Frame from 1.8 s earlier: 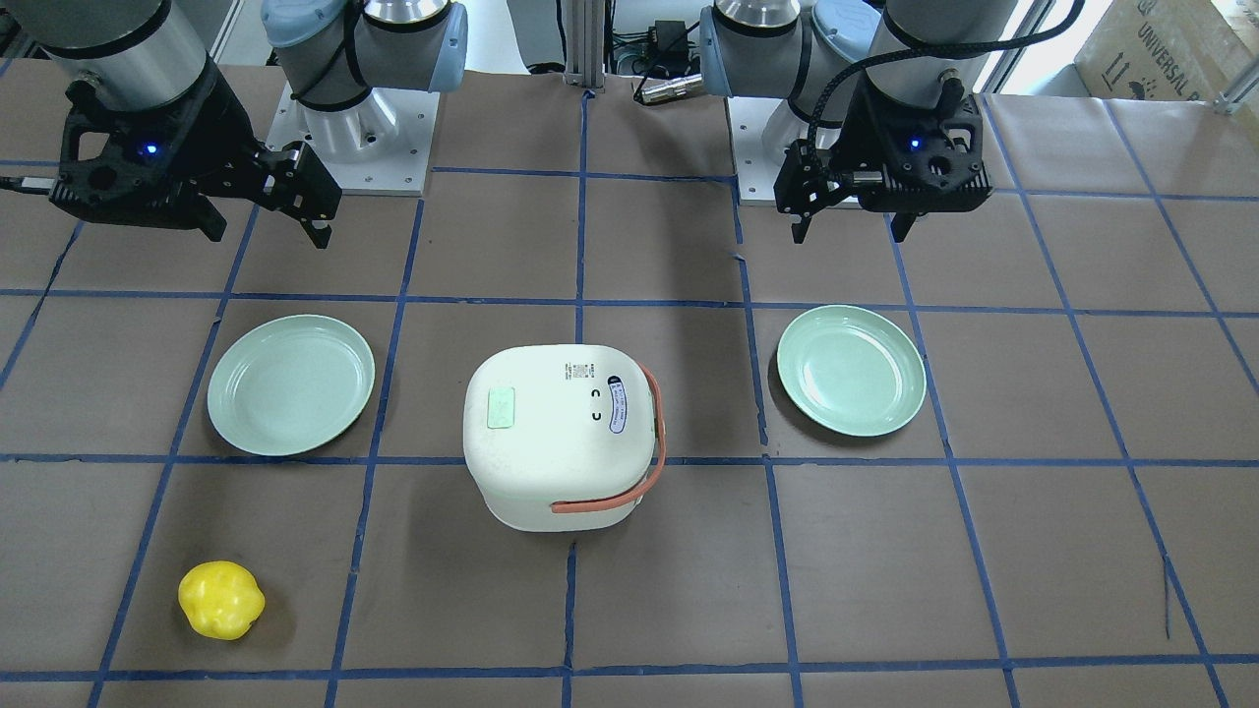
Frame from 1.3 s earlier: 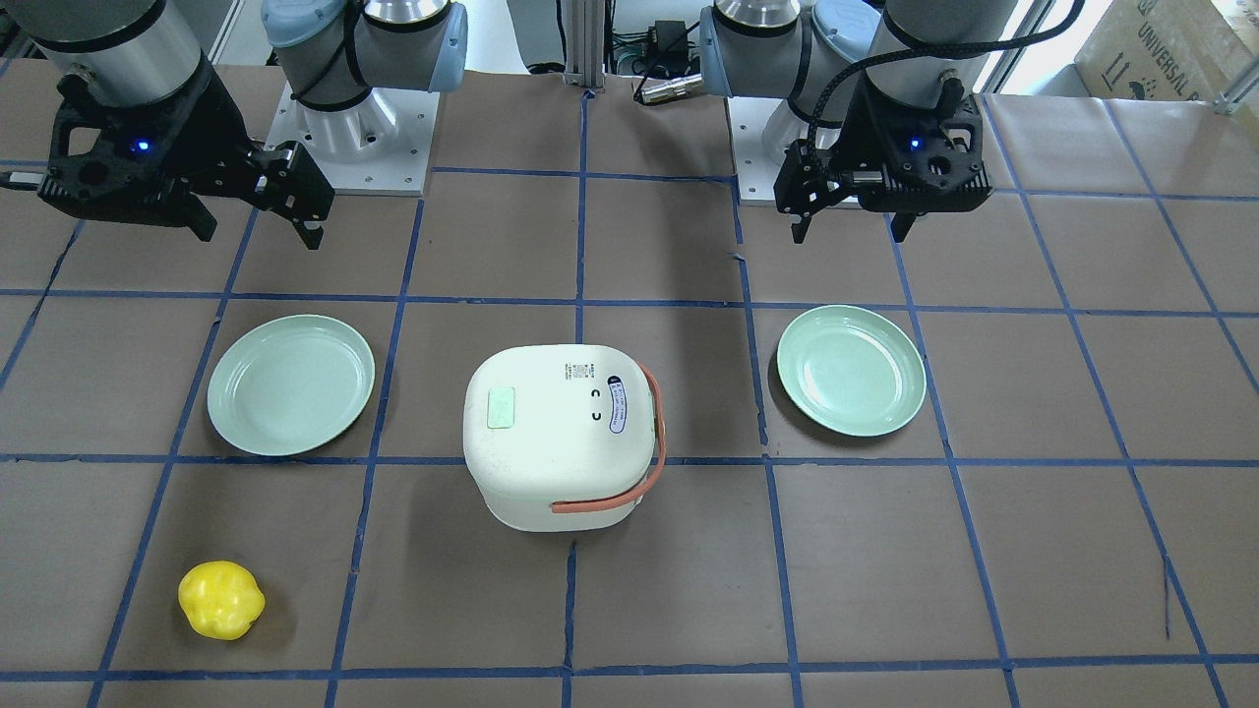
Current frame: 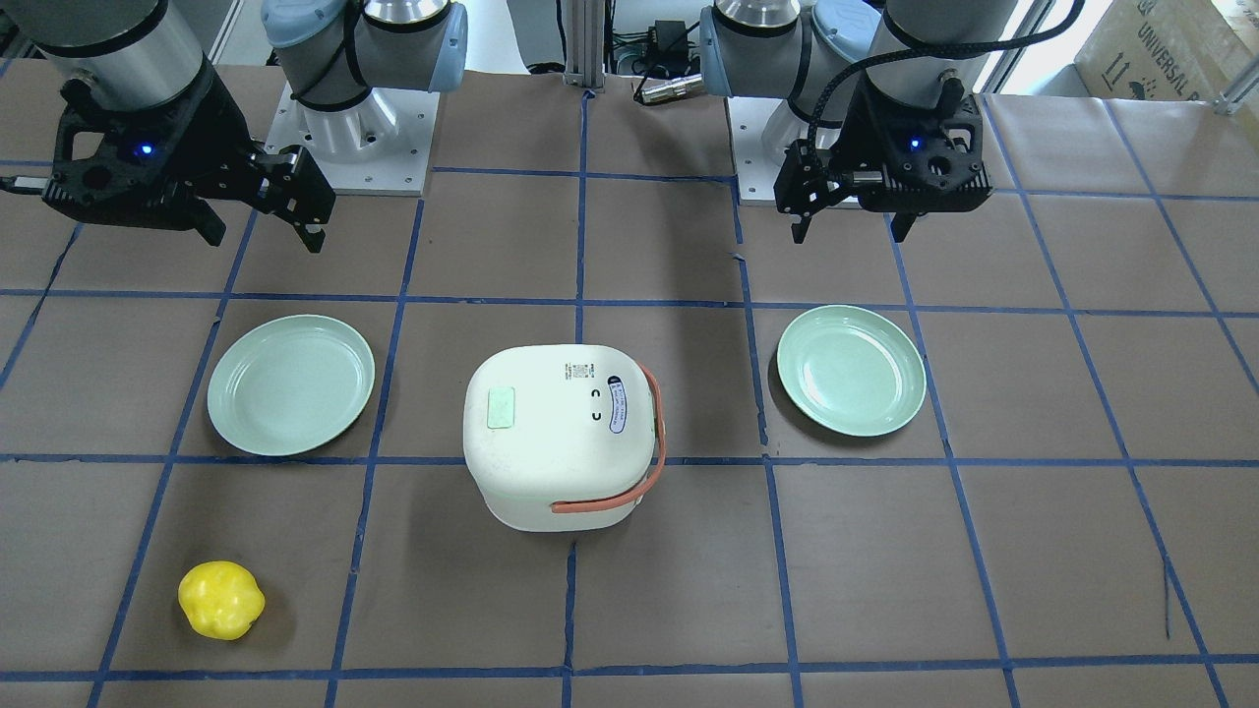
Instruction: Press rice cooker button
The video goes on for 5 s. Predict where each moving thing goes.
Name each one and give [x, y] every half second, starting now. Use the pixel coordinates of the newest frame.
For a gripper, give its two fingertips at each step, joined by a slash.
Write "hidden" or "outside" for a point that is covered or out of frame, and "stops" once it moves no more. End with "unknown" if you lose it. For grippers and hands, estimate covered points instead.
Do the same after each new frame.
left gripper: [216, 244]/[317, 252] [247, 258]/[307, 259] [270, 264]/[301, 263] [286, 265]/[297, 265] [342, 292]/[351, 292] [401, 322]/[409, 322] [432, 338]/[440, 338] [462, 353]/[470, 353] [479, 373]/[487, 372] [482, 393]/[490, 391] [489, 402]/[496, 400]

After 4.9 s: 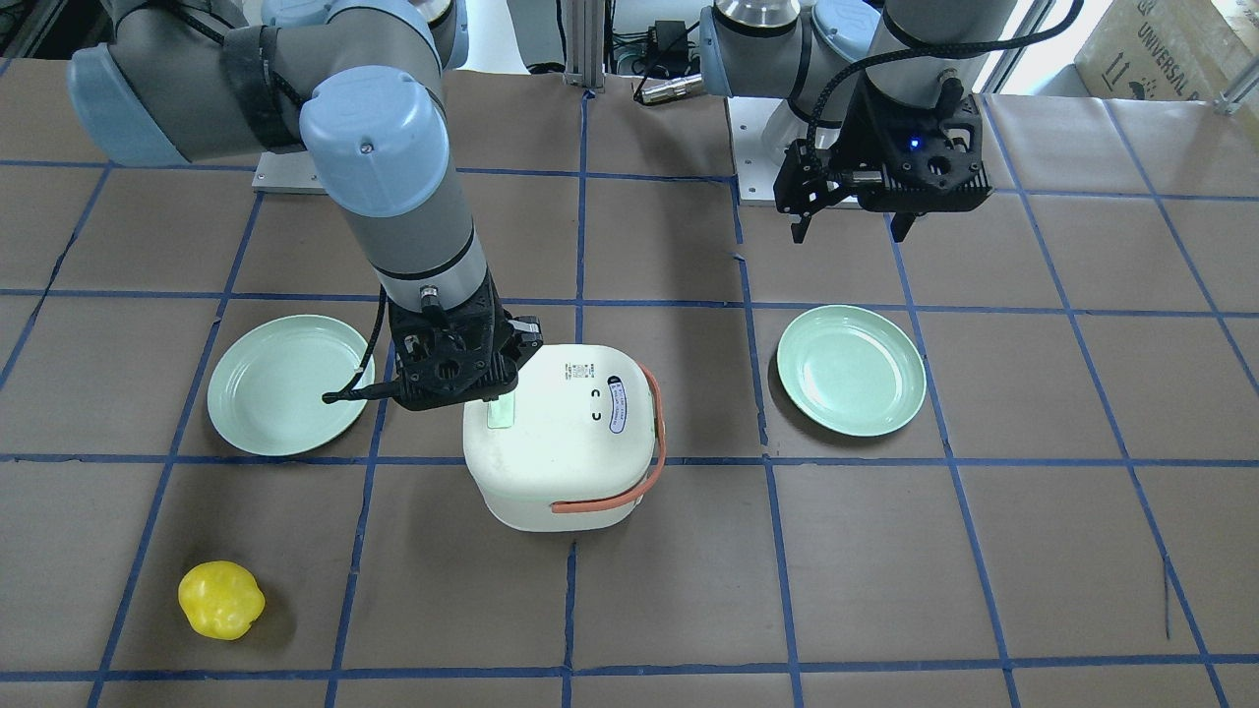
left gripper: [488, 401]/[496, 399] [491, 404]/[499, 403] [494, 407]/[502, 407] [496, 409]/[504, 409] [475, 397]/[499, 394] [419, 363]/[488, 353] [301, 336]/[402, 332] [226, 311]/[338, 313] [211, 292]/[323, 297] [203, 280]/[315, 287] [195, 268]/[307, 278]

